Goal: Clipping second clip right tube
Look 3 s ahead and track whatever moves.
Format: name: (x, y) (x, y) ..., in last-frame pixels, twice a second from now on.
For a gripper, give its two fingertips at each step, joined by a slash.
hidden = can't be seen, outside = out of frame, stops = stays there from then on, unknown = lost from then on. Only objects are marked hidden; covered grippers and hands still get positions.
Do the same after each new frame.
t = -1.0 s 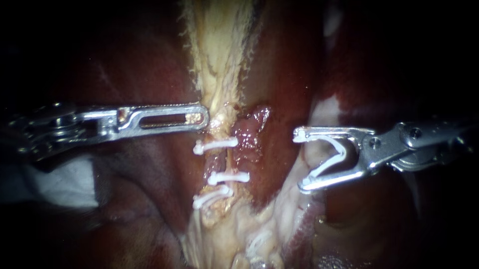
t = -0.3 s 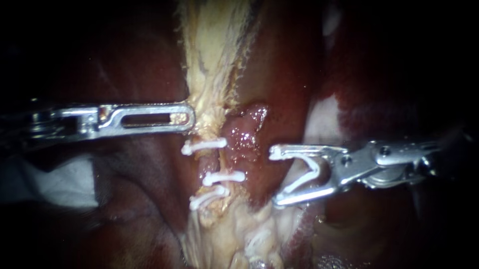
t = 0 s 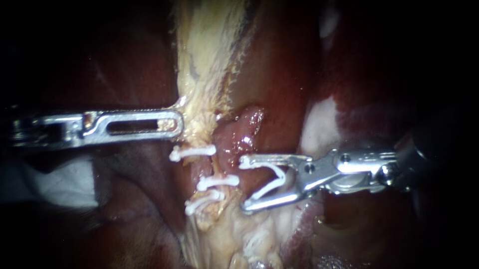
white clip: (268, 180) (244, 176) (223, 178) (216, 189) (207, 192) stops
white clip: (192, 152) (183, 159) stops
white clip: (218, 182) (212, 188) (210, 188) (208, 191) (205, 194) stops
white clip: (204, 201) (199, 207) (198, 208) (196, 210) stops
left gripper: (183, 125)/(181, 121) (174, 129)/(172, 125) stops
right gripper: (240, 161)/(242, 208) (221, 157)/(223, 200) (205, 158)/(201, 203) (193, 173)/(192, 214) (184, 178)/(184, 217) (182, 188)/(182, 202) (182, 190)/(182, 199)

